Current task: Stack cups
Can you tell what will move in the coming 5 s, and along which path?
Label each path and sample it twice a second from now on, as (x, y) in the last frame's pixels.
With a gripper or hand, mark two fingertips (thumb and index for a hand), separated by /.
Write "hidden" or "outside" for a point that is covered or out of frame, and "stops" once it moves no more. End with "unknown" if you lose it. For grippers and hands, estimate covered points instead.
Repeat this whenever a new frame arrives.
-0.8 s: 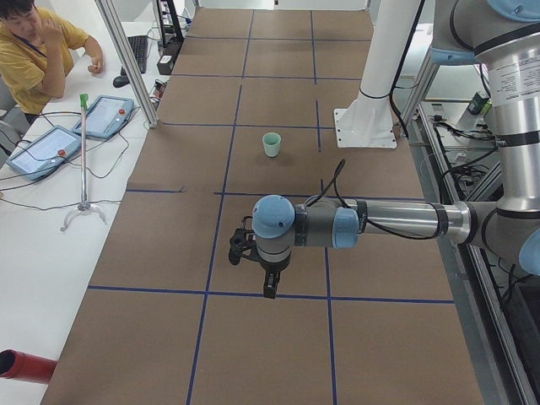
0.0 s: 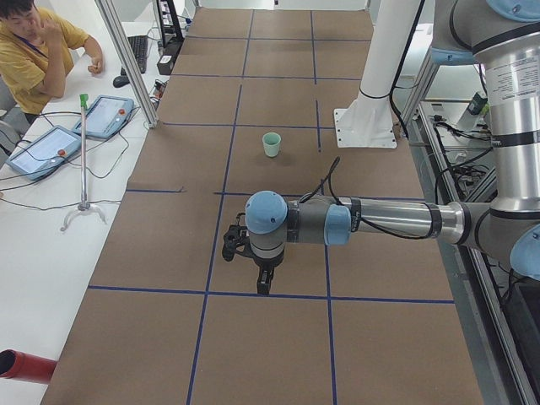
pale green cup: hidden hidden (263, 231) (263, 231) (263, 230) (262, 223) (261, 203) (261, 170) (261, 137) (266, 134) (270, 133)
robot gripper: (263, 294)/(265, 282) (260, 272)/(262, 259) (259, 255)/(261, 243) (262, 247)/(263, 237) (266, 239)/(266, 230) (265, 230)/(265, 223) (265, 209)/(265, 202) (266, 173)/(265, 168) (267, 138)/(265, 133) (272, 135)/(270, 130) (273, 138)/(271, 132)
hand on the left: (40, 27)/(46, 18) (38, 27)/(39, 17) (37, 27)/(35, 17) (38, 27)/(37, 16) (39, 27)/(39, 16) (39, 27)/(39, 16) (38, 26)/(38, 15) (36, 25)/(35, 12) (35, 23)/(33, 9) (33, 25)/(32, 12) (34, 27)/(34, 15)

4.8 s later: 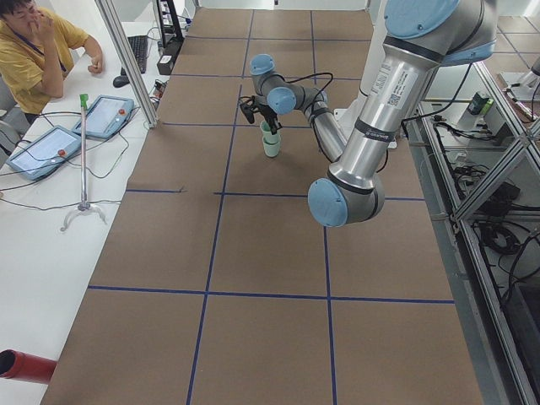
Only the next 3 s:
robot gripper: (275, 133)/(273, 128) (268, 147)/(267, 140) (261, 161)/(261, 153) (253, 175)/(254, 165) (256, 235)/(257, 223) (258, 297)/(260, 284) (259, 312)/(261, 300)
hand on the left: (32, 26)/(32, 14) (37, 27)/(38, 15) (42, 28)/(44, 17) (47, 29)/(50, 18) (72, 34)/(77, 27) (98, 38)/(106, 36) (86, 58)/(92, 63)

